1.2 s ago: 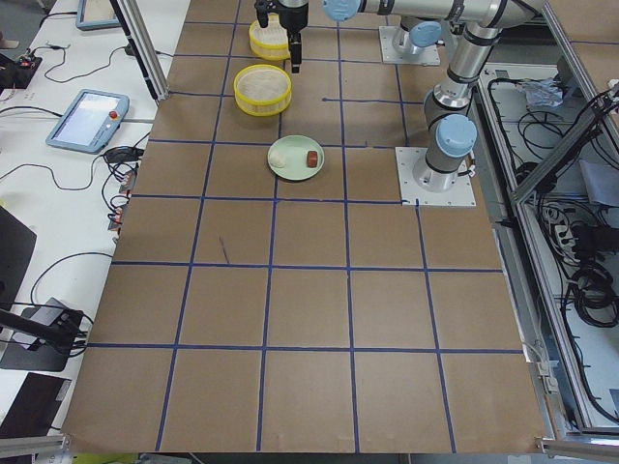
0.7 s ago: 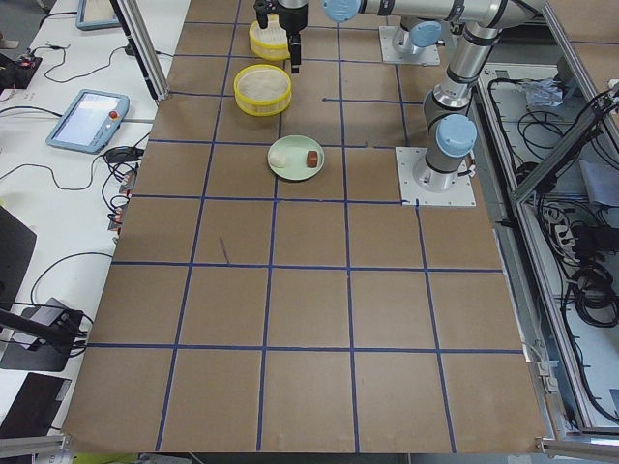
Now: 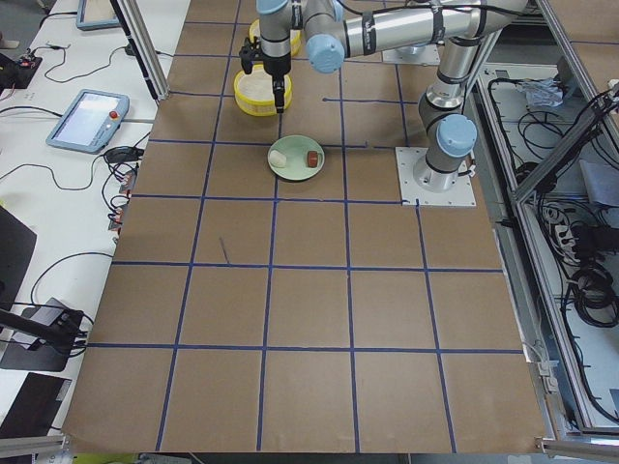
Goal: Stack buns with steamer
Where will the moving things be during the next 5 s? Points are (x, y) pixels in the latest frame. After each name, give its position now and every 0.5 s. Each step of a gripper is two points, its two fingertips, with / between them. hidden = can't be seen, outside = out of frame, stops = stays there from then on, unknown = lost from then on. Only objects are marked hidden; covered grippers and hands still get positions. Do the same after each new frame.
white bun: (278, 159) (278, 159) (276, 153) (273, 138) (269, 122) (253, 93) (246, 85) (246, 85) (246, 85) hidden hidden
yellow steamer basket: (275, 38) (275, 38) (275, 38) (275, 38) (275, 38) (275, 38) (276, 33) (265, 19) (257, 28) (258, 49) (260, 68)
left gripper: (280, 113)/(280, 107) (275, 141)/(276, 135) (271, 154)/(273, 148) (270, 139)/(272, 133) (268, 123)/(270, 117) (252, 96)/(254, 91) (251, 90)/(254, 86) (269, 109)/(271, 104) (287, 139)/(289, 134) (300, 156)/(302, 150) (304, 161)/(306, 154)
right gripper: outside outside outside outside (278, 26)/(278, 21) (279, 24)/(279, 21) (277, 19)/(277, 16) (268, 6)/(268, 3) (265, 13)/(265, 10) (267, 32)/(267, 29) (271, 50)/(271, 46)

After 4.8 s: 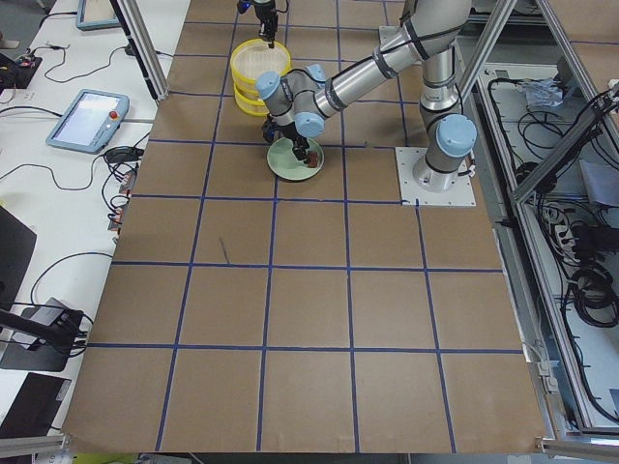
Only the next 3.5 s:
brown bun: (312, 159) (302, 152) (290, 139) (276, 114) (262, 89) (251, 70) (247, 70) (242, 69)
left gripper: (307, 163)/(309, 157) (298, 156)/(300, 150) (288, 143)/(290, 136) (274, 117)/(277, 111) (261, 92)/(264, 86) (255, 71)/(257, 66) (266, 64)/(268, 58) (277, 56)/(278, 51)

